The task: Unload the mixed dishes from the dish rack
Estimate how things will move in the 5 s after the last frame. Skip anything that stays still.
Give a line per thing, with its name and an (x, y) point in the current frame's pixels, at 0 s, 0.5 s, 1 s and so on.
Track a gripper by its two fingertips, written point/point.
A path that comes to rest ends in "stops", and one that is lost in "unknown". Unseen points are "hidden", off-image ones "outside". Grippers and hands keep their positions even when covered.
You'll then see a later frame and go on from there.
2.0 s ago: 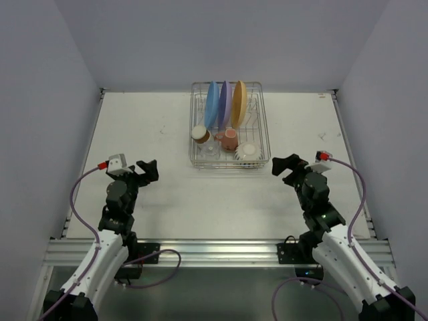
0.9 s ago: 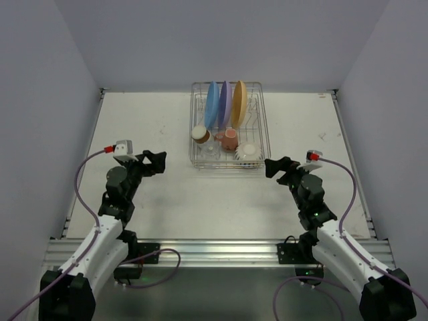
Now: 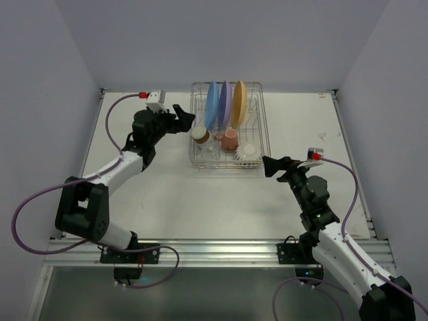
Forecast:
blue plate: (212, 105) (212, 105) (212, 105) (212, 105) (212, 105) (212, 105) (209, 99) (200, 87) (179, 78) (131, 124) (130, 141)
robot's left gripper: (177, 115)/(194, 115) (189, 108)/(202, 109) (200, 103)/(213, 105) (205, 104)/(216, 105) (212, 105)/(218, 106) (216, 103)/(216, 103) (216, 102)/(216, 102) (200, 83)/(200, 83) (185, 77)/(185, 77) (147, 104)/(147, 104) (150, 128)/(150, 128)
robot's right gripper: (264, 157)/(282, 158) (263, 157)/(281, 159) (264, 159)/(282, 160) (261, 161)/(279, 162) (259, 163)/(277, 164) (258, 163)/(276, 164) stops

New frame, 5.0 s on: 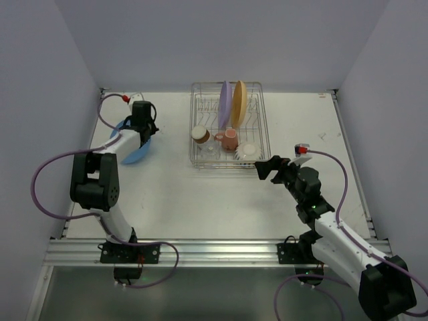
blue plate: (130, 142) (131, 139) (135, 138) (139, 135) (142, 132) stops
robot's left gripper: (150, 129)/(150, 129) (151, 128)/(151, 128) (157, 132)/(157, 132) (165, 132)/(165, 132) (165, 132)/(165, 132) (164, 128)/(168, 129) (155, 131)/(169, 130) (163, 108)/(183, 108) (186, 104)/(199, 106) (194, 94)/(205, 99) (201, 95)/(214, 101)
robot's right gripper: (256, 162)/(273, 163) (255, 162)/(273, 163) (255, 162)/(273, 163) (255, 163)/(273, 164) (255, 163)/(273, 164) (255, 163)/(273, 164) (256, 163)/(273, 164) (256, 163)/(273, 164) (255, 156)/(273, 160) (256, 155)/(273, 158) (252, 155)/(267, 157)

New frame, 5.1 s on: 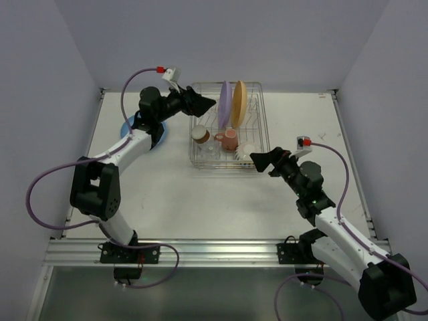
purple plate: (225, 104) (225, 104) (225, 104) (225, 104) (225, 104) (225, 104) (225, 102) (226, 100) (224, 81) (202, 82) (171, 96)
robot's left gripper: (202, 96)/(215, 101) (210, 91)/(226, 95) (214, 92)/(228, 95) (218, 98)/(229, 101) (223, 101)/(231, 104) (228, 101)/(232, 102) (231, 104)/(231, 104) (232, 105)/(232, 105) (228, 88)/(228, 88) (216, 81)/(216, 81) (187, 93)/(187, 93)

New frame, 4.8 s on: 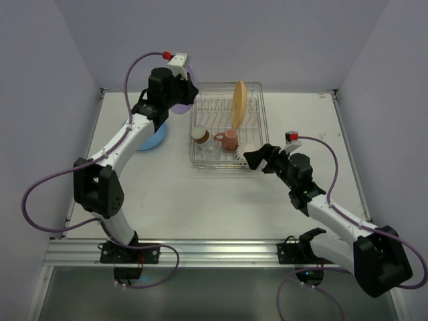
purple plate: (182, 89) (153, 107) (146, 114) (140, 120) (140, 127) (141, 130) stops
robot's left gripper: (197, 90)/(197, 90) (173, 106)/(173, 106) (167, 116)/(167, 116) (162, 124)/(162, 124) (163, 129)/(163, 129) (161, 130)/(164, 130) (161, 129)/(168, 130) (161, 108)/(174, 110) (181, 105)/(195, 109) (202, 109)/(217, 114) (224, 104)/(238, 109)

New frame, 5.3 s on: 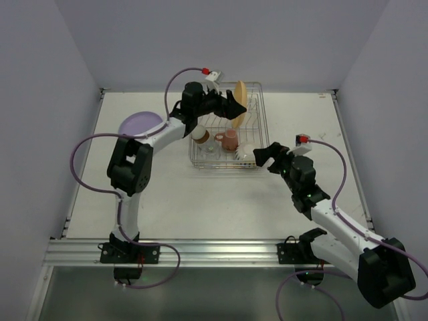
yellow plate: (239, 104) (239, 104) (239, 104) (240, 104) (240, 104) (240, 101) (236, 86) (222, 78) (179, 92) (143, 104) (137, 116)
robot's left gripper: (233, 103)/(247, 109) (240, 102)/(251, 106) (244, 102)/(252, 105) (246, 105)/(250, 106) (248, 106)/(248, 106) (248, 105)/(248, 105) (237, 87)/(237, 87) (222, 83)/(222, 83) (193, 93)/(193, 93) (164, 107)/(164, 107) (161, 120)/(161, 120)

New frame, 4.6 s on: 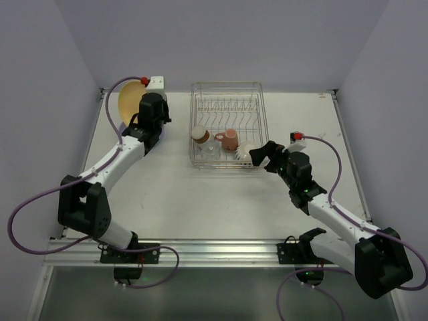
yellow plate: (138, 106) (137, 120) (139, 123) (140, 126) stops
robot's left gripper: (162, 109)/(162, 109) (160, 125)/(160, 125) (160, 128)/(161, 128) (154, 128)/(167, 129) (159, 121)/(176, 123) (170, 114)/(191, 120) (186, 117)/(203, 128) (197, 122)/(212, 136) (197, 125)/(210, 136) stops

